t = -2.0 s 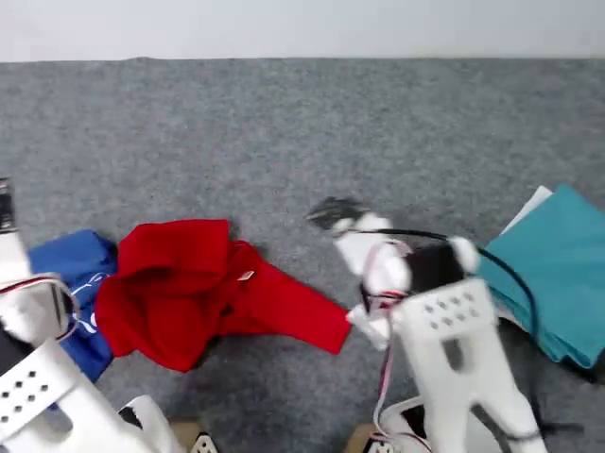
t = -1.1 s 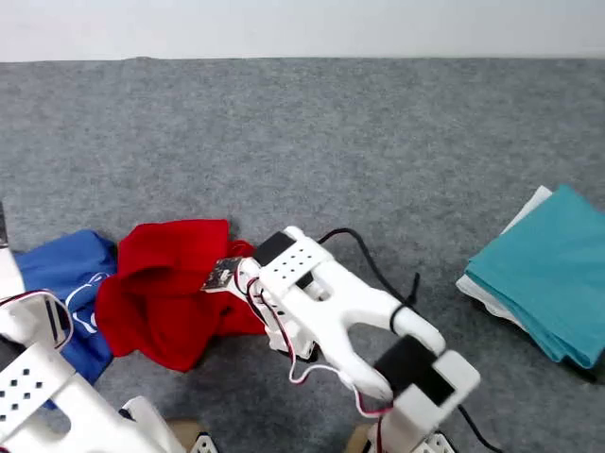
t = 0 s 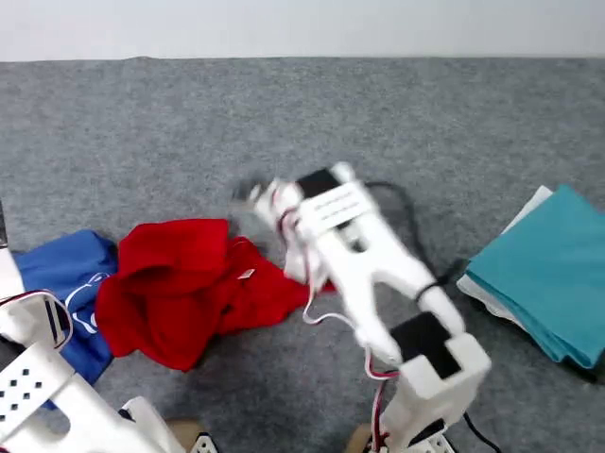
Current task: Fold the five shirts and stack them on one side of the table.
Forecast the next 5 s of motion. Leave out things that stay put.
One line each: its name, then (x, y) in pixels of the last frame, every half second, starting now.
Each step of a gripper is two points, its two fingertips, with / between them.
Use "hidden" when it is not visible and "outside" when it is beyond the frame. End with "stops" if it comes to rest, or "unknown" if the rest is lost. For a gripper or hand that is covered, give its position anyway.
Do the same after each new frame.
red shirt: (201, 290) (268, 254) (279, 255) (279, 255) (282, 251) (290, 229) (378, 212) (367, 220) (356, 228) (345, 236) (306, 209)
left gripper: (38, 323)/(26, 323) (102, 315)/(87, 313) (205, 323)/(183, 313) (236, 318)/(210, 303) (156, 208)/(139, 202) (180, 203)/(163, 196) (70, 205)/(53, 205) (95, 224)/(78, 222) (120, 243)/(102, 239) (146, 261)/(127, 256) (120, 266)/(101, 263)
right gripper: (324, 282)/(331, 275) (407, 178)/(413, 171) (420, 193)/(425, 185) (421, 194)/(426, 187) (434, 190)/(440, 182) (418, 118)/(425, 111) (427, 40)/(437, 32) (398, 55)/(406, 47) (368, 70)/(376, 62) (338, 85)/(346, 77) outside

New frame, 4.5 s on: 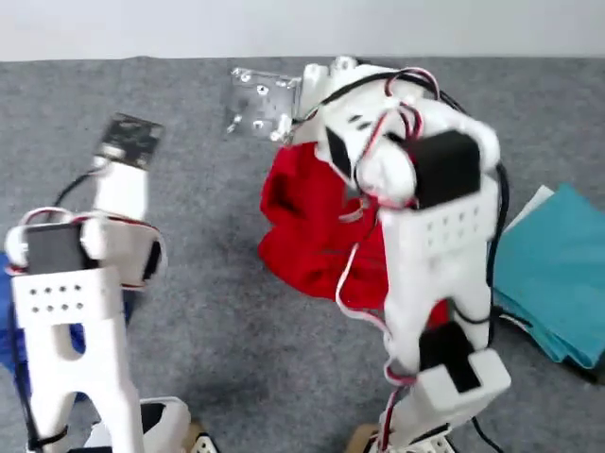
red shirt: (345, 236) (306, 209) (266, 182) (227, 156) (272, 226) (285, 239) (289, 238) (290, 238) (288, 238) (289, 236) (285, 215)
left gripper: (146, 261)/(127, 256) (120, 266)/(101, 263) (94, 271)/(76, 270) (68, 277)/(51, 277) (134, 271)/(116, 268) (238, 247)/(219, 236) (286, 254)/(262, 233) (301, 259)/(274, 233) (283, 265)/(263, 240) (265, 237)/(258, 231) (196, 170)/(189, 164)
right gripper: (338, 85)/(346, 77) outside outside outside (371, 138)/(372, 128) (397, 141)/(399, 131) (423, 141)/(425, 132) (432, 144)/(434, 135) (432, 144)/(434, 135) (434, 142)/(436, 133) (461, 106)/(465, 97)

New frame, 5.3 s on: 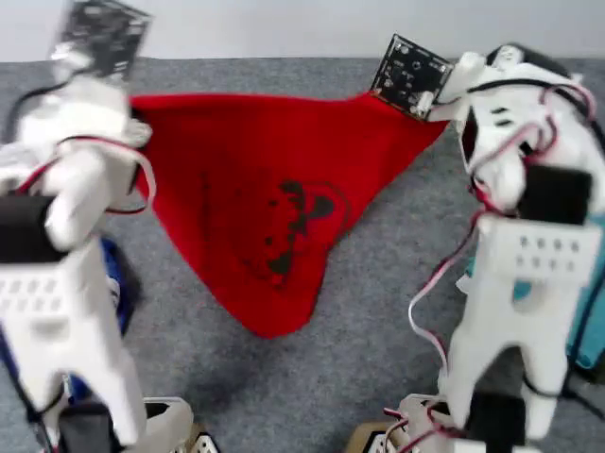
red shirt: (276, 189) (298, 175) (320, 245) (328, 280) (311, 243) (295, 206) (299, 174) (303, 152) (307, 169) (310, 188) (312, 204)
left gripper: (135, 117)/(128, 109) (55, 122)/(46, 112) (54, 213)/(46, 191) (116, 233)/(108, 215) (131, 161)/(123, 148) (146, 90)/(138, 80) (141, 72)/(134, 63) (140, 65)/(133, 57) (151, 102)/(143, 94) (162, 154)/(155, 148) (171, 199)/(162, 193)
right gripper: (492, 62)/(499, 54) (552, 17)/(562, 7) outside (567, 144)/(579, 131) (506, 108)/(517, 97) (445, 72)/(455, 63) (447, 33)/(456, 28) (446, 8)/(456, 4) (438, 32)/(447, 24) (429, 87)/(440, 79) (430, 160)/(448, 149)

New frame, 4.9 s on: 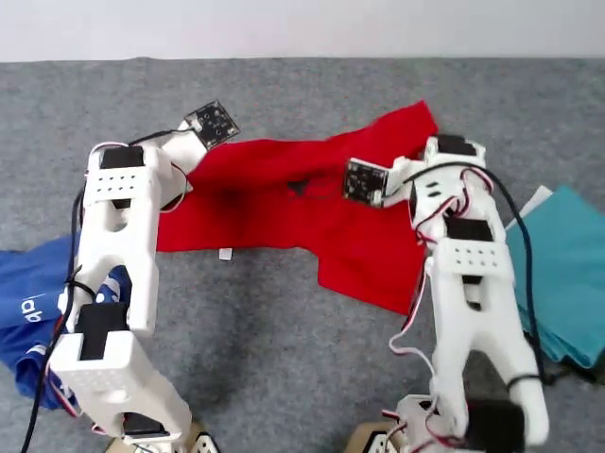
red shirt: (312, 202) (312, 210) (310, 213) (306, 216) (302, 218) (300, 219) (303, 217) (307, 215) stops
left gripper: (168, 193)/(161, 187) (182, 225)/(169, 218) (177, 221)/(159, 212) (164, 209)/(145, 199) (146, 201)/(127, 191) (135, 198)/(116, 188) (155, 209)/(136, 201) (176, 220)/(156, 214) (191, 229)/(172, 224) (189, 227)/(170, 223) (206, 226)/(188, 220)
right gripper: (430, 146)/(451, 137) (432, 217)/(438, 199) (419, 252)/(421, 232) (409, 267)/(410, 246) (421, 235)/(427, 214) (430, 208)/(441, 188) (425, 198)/(437, 181) (420, 189)/(432, 175) (413, 181)/(427, 169) (401, 177)/(414, 166) (430, 190)/(442, 179)

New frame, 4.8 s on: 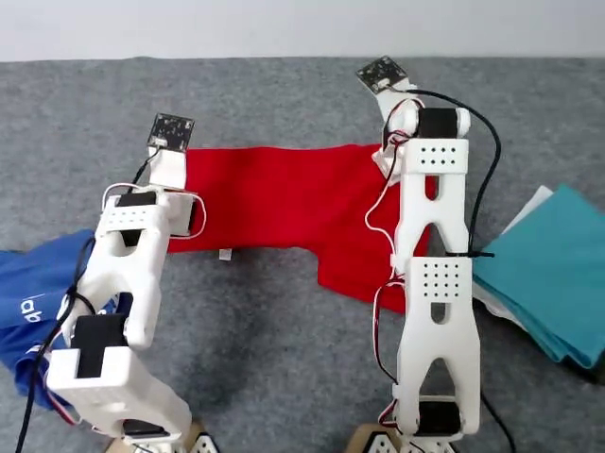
red shirt: (310, 212) (310, 212) (310, 212) (310, 212) (310, 212) (310, 213) (310, 213) (308, 211) (304, 207) (300, 202) (298, 199)
left gripper: (187, 226)/(168, 222) (234, 226)/(216, 218) (282, 225)/(265, 213) (357, 252)/(343, 235) (382, 277)/(369, 257) (379, 290)/(369, 267) (375, 302)/(370, 277) (374, 299)/(371, 275) (377, 271)/(374, 255) (379, 244)/(376, 235) (364, 226)/(359, 218)
right gripper: (393, 176)/(406, 164) (485, 213)/(496, 200) (577, 250)/(586, 236) outside outside outside outside outside outside outside outside

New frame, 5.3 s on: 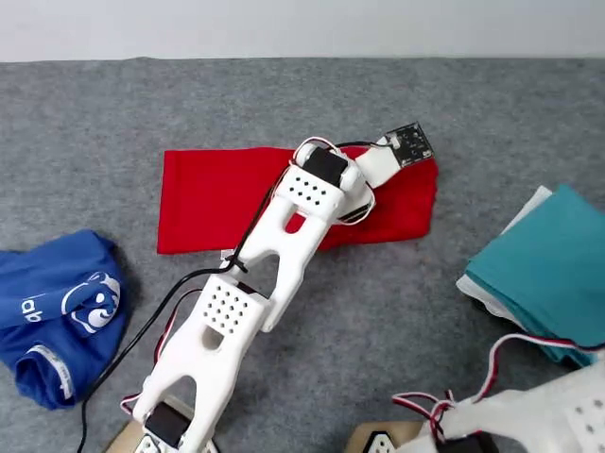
left gripper: (353, 216)/(347, 209) (333, 192)/(322, 176) (357, 208)/(346, 184) (351, 209)/(340, 186) (345, 211)/(334, 188) (318, 210)/(303, 190) (259, 208)/(236, 194) (199, 206)/(169, 198) (182, 207)/(150, 200) (185, 206)/(163, 199) (180, 200)/(171, 196)

